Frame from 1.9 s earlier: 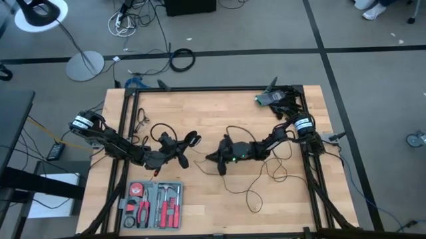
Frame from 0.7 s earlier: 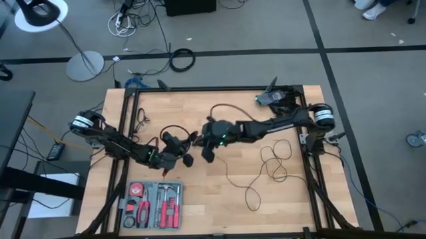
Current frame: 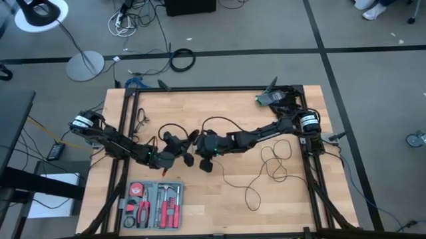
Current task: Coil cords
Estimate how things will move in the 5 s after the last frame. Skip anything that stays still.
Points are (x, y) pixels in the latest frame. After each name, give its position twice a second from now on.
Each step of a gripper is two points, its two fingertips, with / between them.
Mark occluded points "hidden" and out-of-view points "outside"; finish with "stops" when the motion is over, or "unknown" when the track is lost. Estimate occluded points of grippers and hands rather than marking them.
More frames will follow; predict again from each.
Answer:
robot's right gripper: (196, 153)/(196, 152) (203, 162)/(204, 158) (198, 158)/(199, 155) (196, 154)/(196, 151) (197, 153)/(197, 153) (209, 143)/(209, 143) (214, 125)/(214, 125) (196, 132)/(196, 132) (188, 147)/(188, 147) (196, 153)/(197, 153) (202, 160)/(203, 157)

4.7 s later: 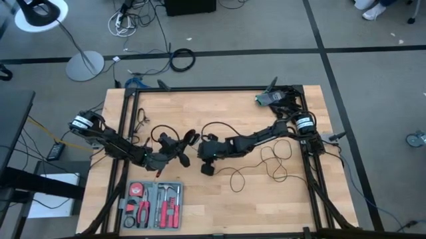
robot's right gripper: (198, 156)/(198, 155) (206, 158)/(207, 156) (208, 157)/(209, 153) (208, 156)/(209, 151) (206, 149)/(207, 145) (207, 154)/(208, 151) (209, 158)/(210, 155) (209, 147)/(210, 145) (210, 151)/(210, 148) (209, 155)/(209, 151) (210, 161)/(211, 158)

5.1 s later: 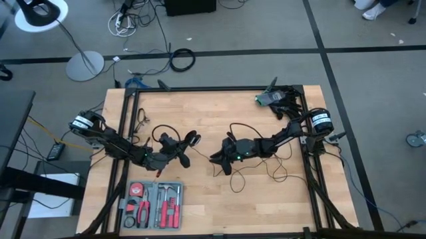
robot's right gripper: (210, 160)/(210, 157) (206, 158)/(207, 156) (208, 161)/(208, 159) (208, 161)/(208, 161) (209, 157)/(209, 156) (204, 157)/(205, 154) (204, 151)/(205, 148) (204, 158)/(205, 155) (206, 163)/(206, 161) (207, 159)/(207, 159) (207, 149)/(207, 149)

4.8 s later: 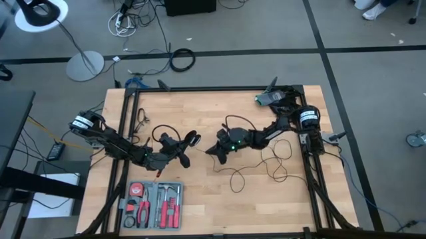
thin dark cord: (241, 165) (242, 163) (242, 164) (242, 164) (242, 164) (242, 164) (242, 161) (241, 157) stops
robot's right gripper: (206, 152)/(206, 152) (211, 150)/(211, 150) (216, 149)/(216, 149) (213, 151)/(214, 149) (214, 154)/(216, 149) (214, 155)/(215, 152) (221, 144)/(221, 144) (213, 130)/(213, 130) (191, 146)/(191, 146) (197, 156)/(198, 155) (203, 158)/(204, 154)

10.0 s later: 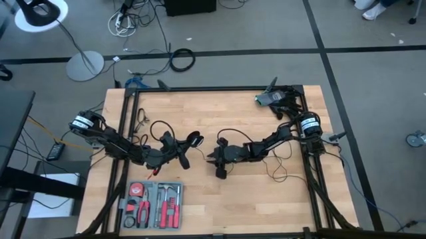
robot's right gripper: (207, 161)/(207, 157) (209, 156)/(209, 156) (218, 135)/(218, 135) (200, 136)/(200, 136) (190, 150)/(190, 150) (198, 157)/(199, 153) (204, 159)/(205, 155) (202, 156)/(203, 151) (204, 155)/(205, 151) (206, 152)/(206, 152) (215, 136)/(215, 136)

